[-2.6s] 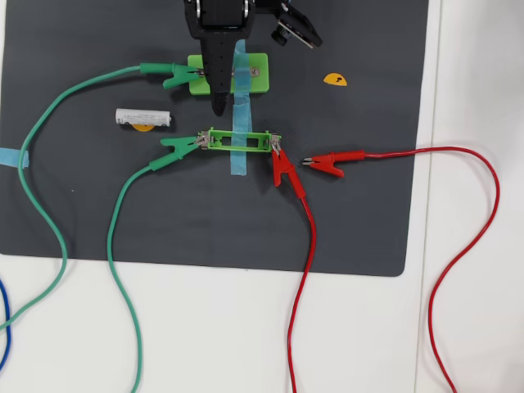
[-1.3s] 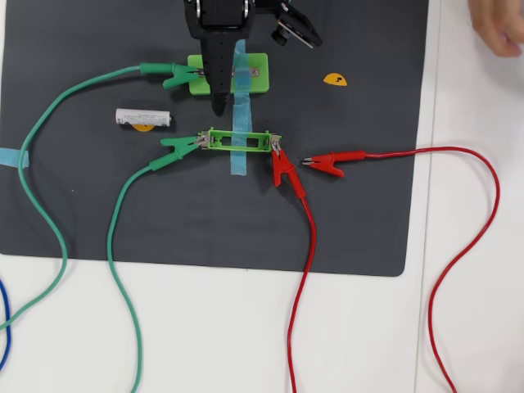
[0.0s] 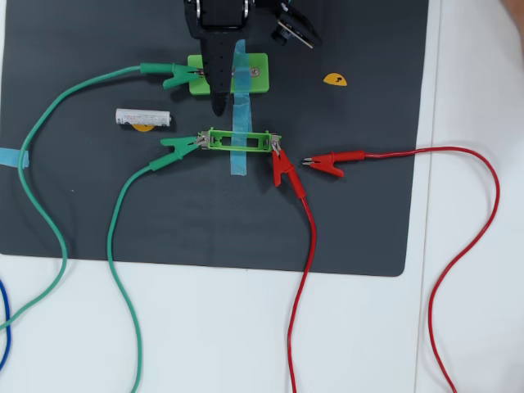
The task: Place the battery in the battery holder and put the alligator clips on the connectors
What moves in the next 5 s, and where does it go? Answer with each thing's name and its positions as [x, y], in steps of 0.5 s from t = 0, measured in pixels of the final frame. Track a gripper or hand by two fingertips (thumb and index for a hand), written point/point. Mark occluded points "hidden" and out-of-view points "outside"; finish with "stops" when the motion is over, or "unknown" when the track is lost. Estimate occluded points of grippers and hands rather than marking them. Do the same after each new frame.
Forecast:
black gripper: [219, 115]/[220, 102] [193, 134]/[197, 118] [168, 152]/[173, 133] [145, 167]/[152, 144] [129, 166]/[140, 136] [120, 159]/[135, 124] [127, 146]/[141, 112] [127, 148]/[141, 110] [125, 148]/[139, 110] [125, 147]/[139, 109] [133, 126]/[138, 106]
human hand: outside outside outside [518, 168]/[522, 148] [505, 170]/[522, 153] [495, 167]/[522, 152] [494, 161]/[522, 148] [487, 159]/[520, 146] [484, 152]/[517, 142] [488, 150]/[520, 138] [492, 134]/[521, 126]

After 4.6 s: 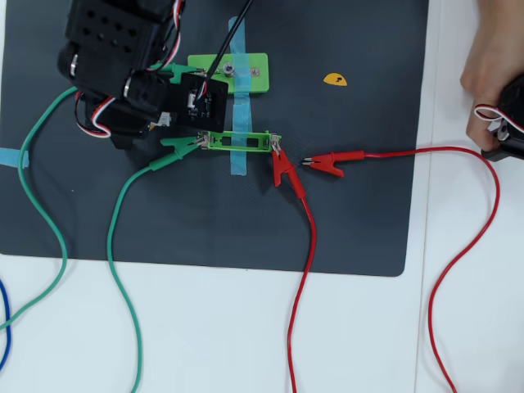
white AA battery: [143, 118] [145, 113] [141, 115] [170, 122] [229, 113] [252, 118] [252, 127] [244, 131] [237, 143] [239, 143] [240, 141]
black gripper: [124, 147]/[138, 109] [135, 120]/[138, 106] [130, 121]/[133, 106] [154, 130]/[157, 113] [215, 122]/[217, 106] [240, 127]/[241, 111] [241, 136]/[240, 121] [232, 140]/[233, 124] [225, 152]/[227, 135] [227, 151]/[228, 135] [230, 150]/[230, 134]
human hand: [490, 150]/[521, 138] [492, 130]/[521, 123] [509, 142]/[522, 128] outside outside outside outside outside outside outside outside

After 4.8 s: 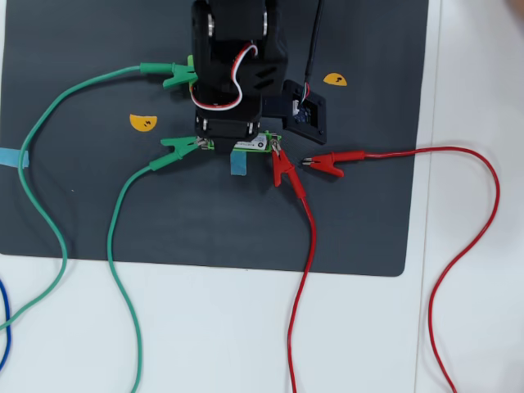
black gripper: [228, 150]/[228, 134] [232, 150]/[233, 134] [232, 151]/[233, 134] [230, 153]/[232, 134] [229, 159]/[233, 134] [250, 143]/[249, 132] [253, 146]/[252, 136] [266, 148]/[264, 138] [304, 172]/[300, 151] [340, 207]/[334, 173] [336, 203]/[332, 165]

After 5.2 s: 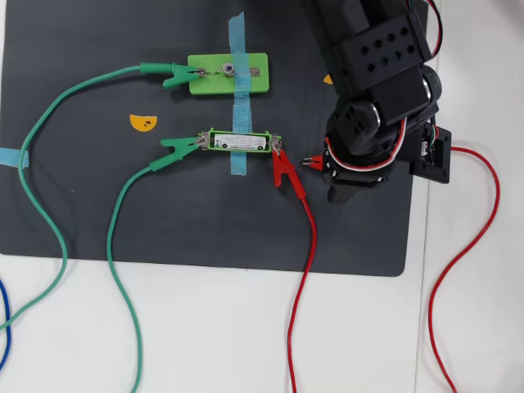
red alligator clip: [332, 161] [332, 161] [332, 161] [332, 161] [332, 161] [332, 161] [332, 161] [333, 161] [334, 159] [337, 149] [337, 124]
black gripper: [334, 201]/[331, 161] [336, 202]/[337, 157] [327, 193]/[329, 151] [330, 193]/[333, 150] [334, 193]/[336, 150] [333, 192]/[336, 150] [331, 192]/[334, 151] [330, 187]/[333, 152] [332, 174]/[334, 152] [335, 157]/[337, 142] [337, 133]/[339, 117]

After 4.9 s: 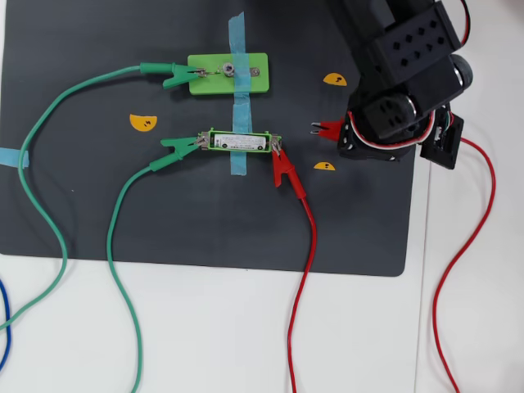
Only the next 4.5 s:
red alligator clip: [342, 131] [318, 95] [308, 85] [301, 81] [295, 80] [288, 80] [281, 80] stops
black gripper: [341, 140]/[344, 124] [318, 104]/[322, 89] [307, 94]/[312, 79] [299, 90]/[304, 75] [292, 88]/[297, 73] [285, 89]/[291, 74] [278, 89]/[284, 74] [270, 91]/[276, 70] [264, 109]/[268, 67] [273, 99]/[247, 59]

